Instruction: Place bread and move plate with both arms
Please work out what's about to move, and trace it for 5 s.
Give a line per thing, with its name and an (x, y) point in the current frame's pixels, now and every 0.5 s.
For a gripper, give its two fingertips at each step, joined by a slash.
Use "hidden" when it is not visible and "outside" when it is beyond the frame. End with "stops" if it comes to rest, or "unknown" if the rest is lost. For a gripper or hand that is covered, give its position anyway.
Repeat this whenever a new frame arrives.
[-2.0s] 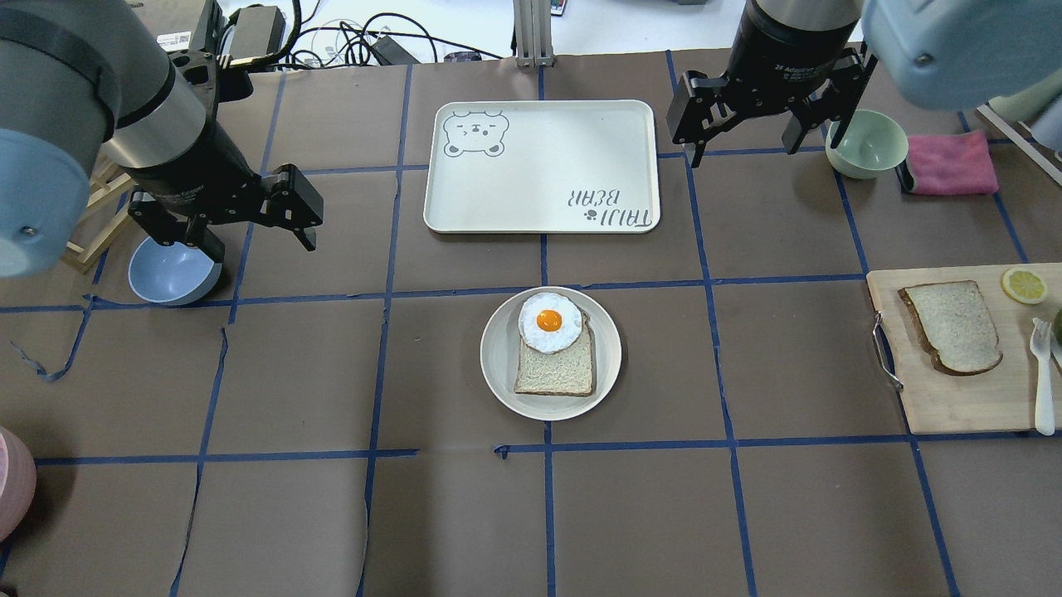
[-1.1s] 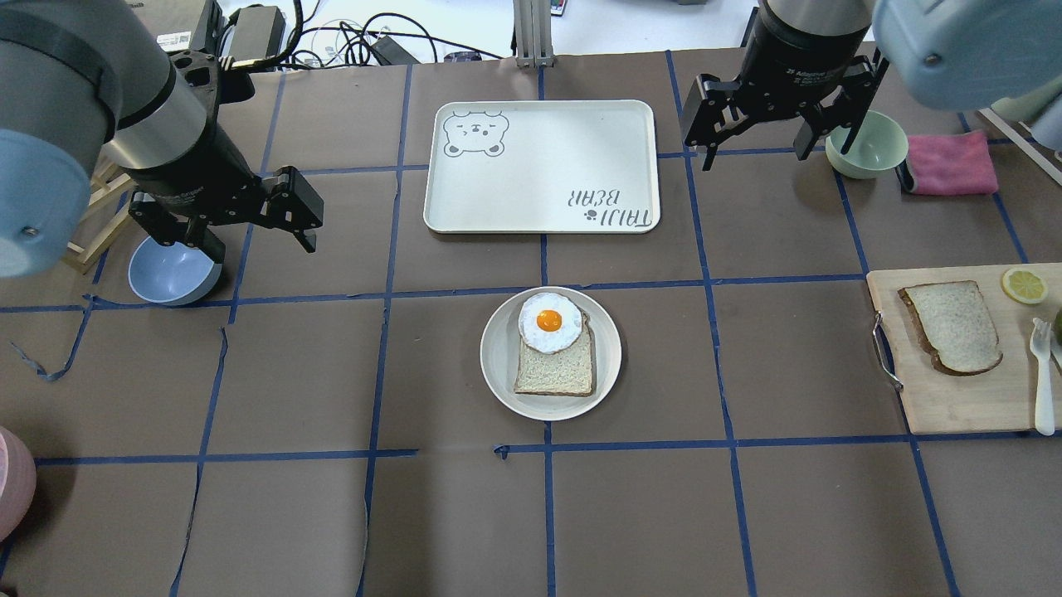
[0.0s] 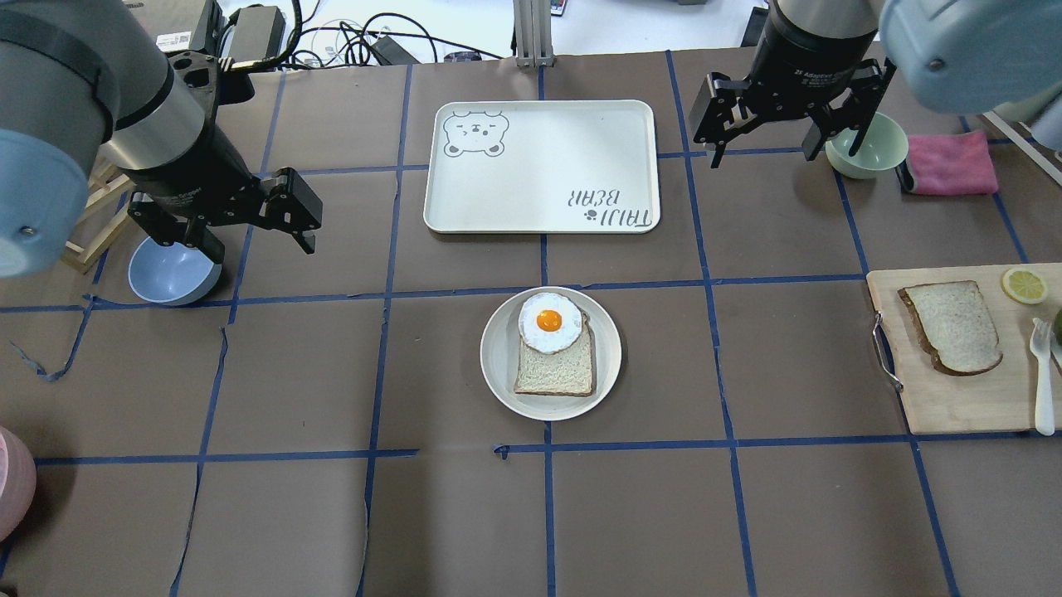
robot's right gripper: (715, 159)/(803, 154) (718, 154)/(805, 148) (723, 157)/(810, 151) (734, 159)/(822, 152) (821, 214)/(905, 210) (899, 279)/(982, 276) (887, 308)/(960, 299) (899, 319)/(971, 308) (905, 326)/(978, 315) (921, 335)/(990, 326) (930, 339)/(982, 333)

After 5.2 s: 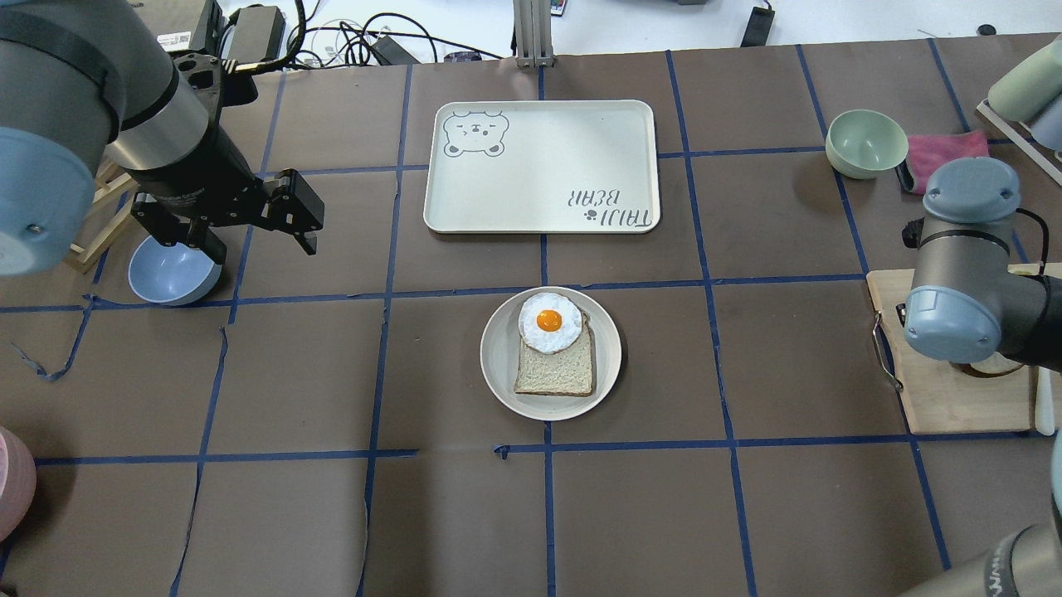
bread slice with dark crust: (976, 327) (979, 327) (993, 325) (999, 321) (989, 304) (972, 261) (830, 285) (683, 315) (609, 331) (583, 340) (573, 346)
robot's right gripper: (936, 341)/(975, 335) (953, 338)/(959, 337) (972, 329)/(974, 329) (978, 324)/(979, 323) (974, 284)/(975, 284) (961, 236)/(962, 236) (837, 234)/(838, 233) (658, 294)/(659, 294) (577, 319)/(578, 319) (564, 331)/(565, 331) (550, 335)/(551, 335)

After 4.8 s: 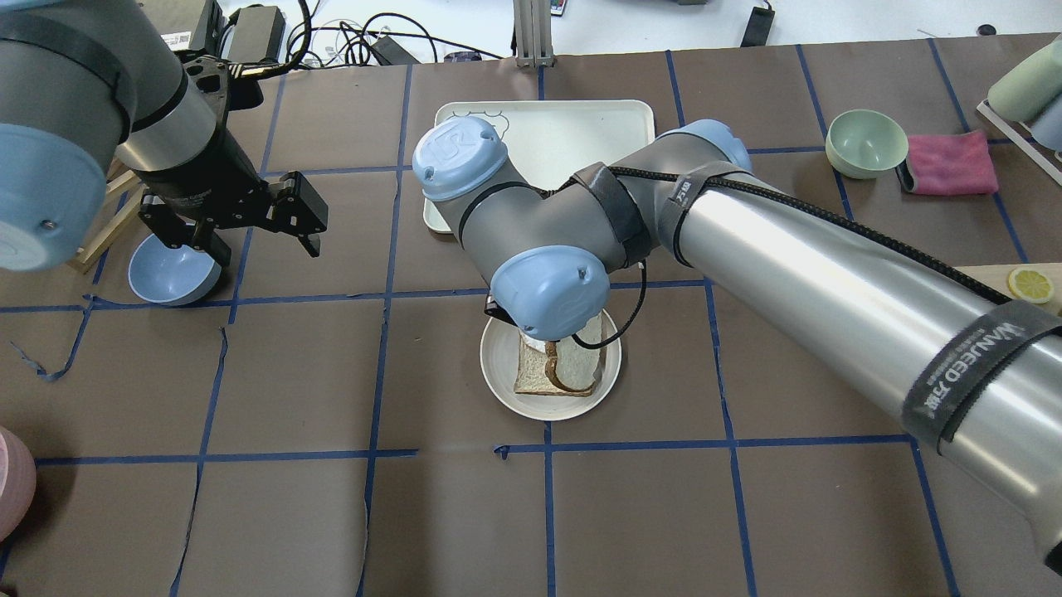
bread slice with dark crust: (576, 345) (570, 346) (554, 343) stops
robot's left gripper: (231, 260)/(313, 251) (232, 261)/(314, 252) (234, 262)/(316, 253) (237, 269)/(318, 260) (246, 278)/(325, 268) (300, 269)/(368, 260) (390, 289)/(439, 284) (440, 314)/(476, 312) (453, 333)/(487, 333) (464, 346)/(494, 347) (480, 345)/(482, 345)
robot's right gripper: (556, 333)/(557, 333) (547, 337)/(548, 337) (528, 328)/(551, 328) (532, 286)/(600, 281) (650, 225)/(728, 212) (708, 196)/(791, 179) (717, 174)/(805, 157) (723, 158)/(812, 144) (726, 167)/(814, 154) stops

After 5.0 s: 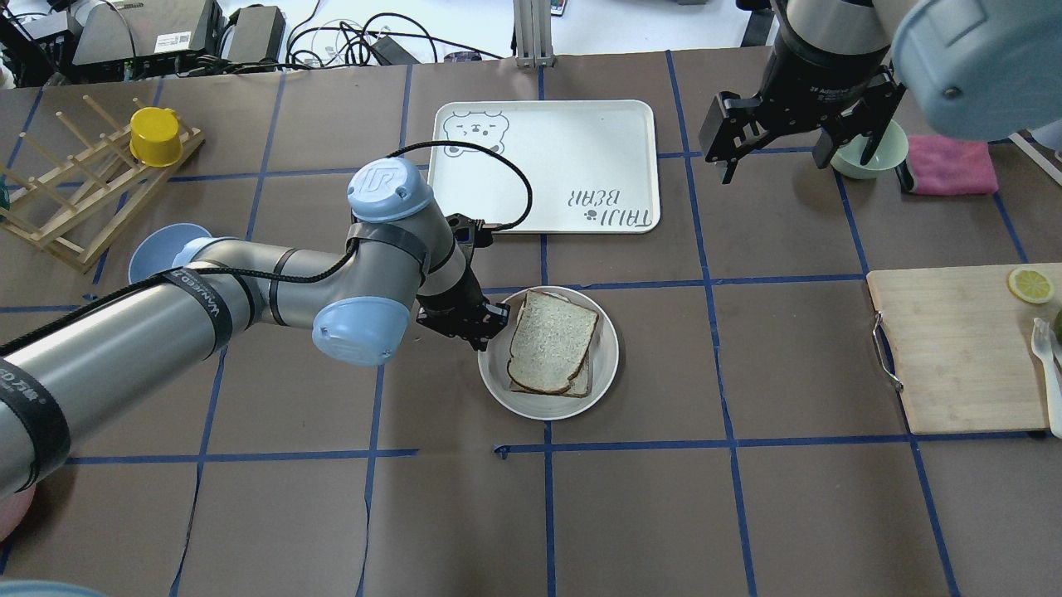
bread slice with dark crust: (551, 343) (556, 313) (549, 258) (539, 201) (535, 162) (540, 156) stops
round white plate: (548, 353) (550, 325) (541, 271) (531, 212) (527, 171) (532, 164) stops
square bread slice: (551, 355) (554, 326) (546, 273) (537, 214) (533, 173) (538, 167) stops
fried egg: hidden hidden (536, 240) (527, 184) (523, 146) (528, 141) stops
robot's left gripper: (480, 344)/(482, 344) (483, 312)/(485, 312) (464, 268)/(466, 267) (452, 209)/(453, 208) (461, 170)/(463, 169) (471, 162)/(473, 162) (470, 164)/(480, 161) (431, 149)/(479, 136) (352, 136)/(415, 128) (292, 158)/(366, 153) (262, 205)/(343, 200)

